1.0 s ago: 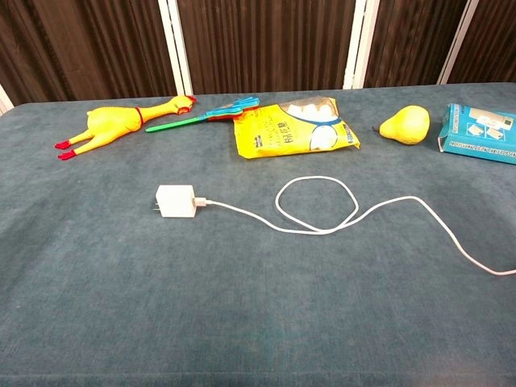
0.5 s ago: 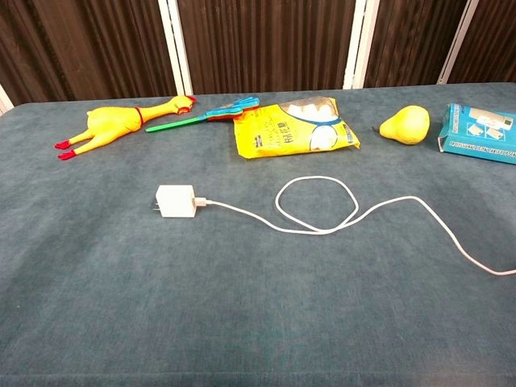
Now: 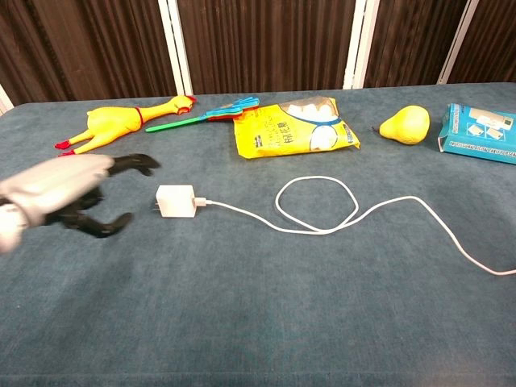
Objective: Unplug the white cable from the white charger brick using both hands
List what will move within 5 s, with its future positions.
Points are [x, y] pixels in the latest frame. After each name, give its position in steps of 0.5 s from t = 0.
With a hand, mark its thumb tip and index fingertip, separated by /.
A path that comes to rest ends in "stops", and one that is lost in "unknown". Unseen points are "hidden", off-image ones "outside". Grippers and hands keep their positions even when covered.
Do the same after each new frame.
white charger brick: [176, 201] [176, 201] [176, 201] [183, 193] [187, 191] [188, 183] [190, 177] [191, 173] [191, 173] [190, 172] [186, 169]
white USB cable: [352, 216] [352, 216] [352, 215] [353, 213] [355, 211] [356, 209] [356, 207] stops
left robot hand: [131, 216]/[151, 173] [175, 210]/[186, 173] [173, 209]/[183, 187] [181, 203]/[189, 178] [184, 202]/[192, 173] [187, 194]/[193, 164] [189, 188]/[194, 157] [190, 185]/[195, 153] [190, 184]/[196, 153] [189, 183]/[196, 152] [185, 180]/[191, 149]
right robot hand: outside outside outside outside [371, 177]/[355, 120] [266, 175]/[266, 144] [230, 175]/[234, 156] [221, 170]/[225, 156] [216, 171]/[223, 160] [212, 170]/[222, 160] [219, 161]/[231, 153]

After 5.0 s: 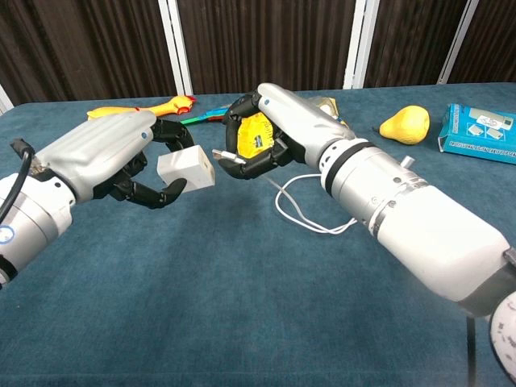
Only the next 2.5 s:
white charger brick: [186, 169] [159, 168] [143, 205] [138, 219] stops
white USB cable: [357, 204] [370, 204] [388, 210] [396, 211] stops
left robot hand: [185, 180]/[191, 149] [156, 179]/[164, 150] [140, 215]/[149, 189] [124, 215]/[136, 189] [112, 198]/[127, 168] outside
right robot hand: [219, 161]/[231, 153] [272, 158]/[283, 149] [325, 187]/[319, 164] [369, 187]/[350, 124] [401, 177]/[379, 97] outside

